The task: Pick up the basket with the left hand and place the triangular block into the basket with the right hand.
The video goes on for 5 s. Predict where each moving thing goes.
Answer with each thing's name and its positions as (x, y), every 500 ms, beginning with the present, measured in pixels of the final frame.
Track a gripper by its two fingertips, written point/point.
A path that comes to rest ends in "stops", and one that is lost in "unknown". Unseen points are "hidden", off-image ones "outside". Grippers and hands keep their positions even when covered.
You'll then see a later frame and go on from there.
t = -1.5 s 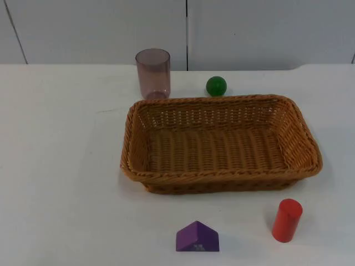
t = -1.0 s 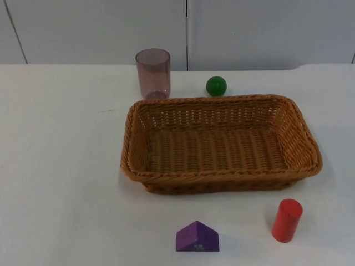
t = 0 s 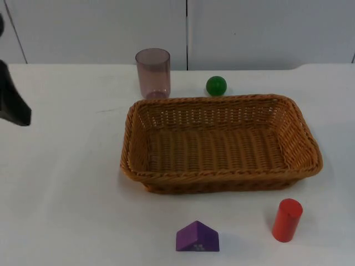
brown wicker basket: (220, 144) (220, 144) (220, 144) (220, 144) (230, 134) (241, 89) (137, 112) (63, 129) (53, 120) (45, 113) (40, 117)
robot's left gripper: outside/(21, 116) (67, 105)/(115, 94) (114, 146)/(153, 137) (132, 150)/(156, 144) (147, 145)/(152, 144) (147, 100)/(153, 97) (39, 121)/(45, 118) outside outside outside outside
robot's right gripper: outside outside outside outside outside outside outside outside (353, 192)/outside (233, 238)/(241, 175) (214, 262)/(217, 204)

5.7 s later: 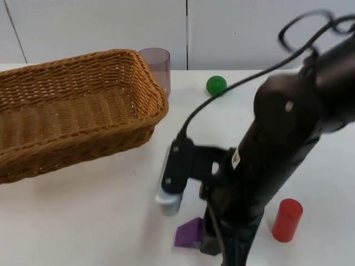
brown wicker basket: (38, 119) (40, 120) (42, 126) (41, 128) (40, 130) (39, 131) (68, 138) (116, 149) (154, 158) stops
purple triangular block: (195, 235) (242, 167) (240, 93) (113, 59) (110, 119) (108, 134) (131, 144) (170, 159) (201, 172) stops
robot's left gripper: outside outside outside outside outside outside outside (43, 145)/(49, 142) (70, 165)/(87, 159) (5, 97)/(54, 85) outside
robot's right gripper: (209, 250)/(210, 231) (269, 180)/(272, 158) (255, 110)/(263, 90) (114, 69)/(127, 59) (108, 129)/(130, 108) outside outside outside outside outside outside

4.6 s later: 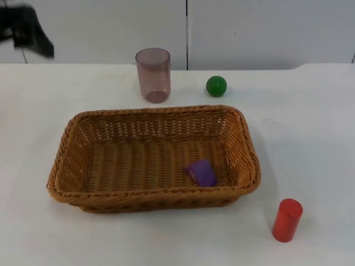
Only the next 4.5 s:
robot's left gripper: outside/(41, 46) outside outside outside outside outside stops

